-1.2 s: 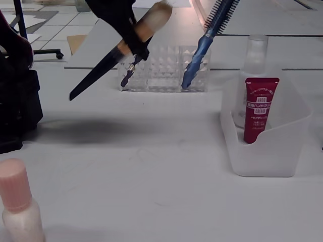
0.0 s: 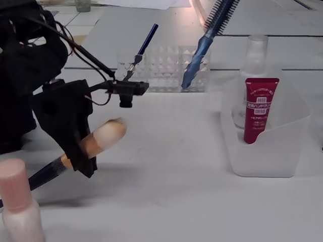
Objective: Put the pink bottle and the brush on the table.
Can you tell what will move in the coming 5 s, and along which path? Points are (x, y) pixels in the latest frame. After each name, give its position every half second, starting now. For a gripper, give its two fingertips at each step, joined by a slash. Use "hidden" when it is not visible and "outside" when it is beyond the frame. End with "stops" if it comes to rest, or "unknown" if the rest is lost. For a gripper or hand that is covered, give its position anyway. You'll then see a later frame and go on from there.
makeup brush with navy and gold handle: (65, 161) (65, 174) (66, 187) (67, 190) (67, 191) (68, 193) (70, 196) stops
gripper: (92, 175)/(93, 173) (85, 188)/(87, 187) (93, 204)/(94, 202) (96, 209)/(98, 207) (94, 210)/(96, 209) (96, 216)/(101, 208) (98, 214)/(111, 195) (99, 202)/(120, 176) (115, 161)/(143, 137) (181, 95)/(215, 62) (201, 44)/(218, 8)

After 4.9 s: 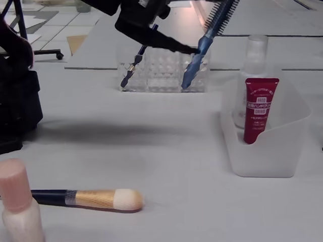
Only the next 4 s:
gripper: (203, 51)/(226, 9) (168, 54)/(168, 53) (138, 98)/(138, 98) (125, 113)/(125, 113) (120, 118)/(120, 118) stops

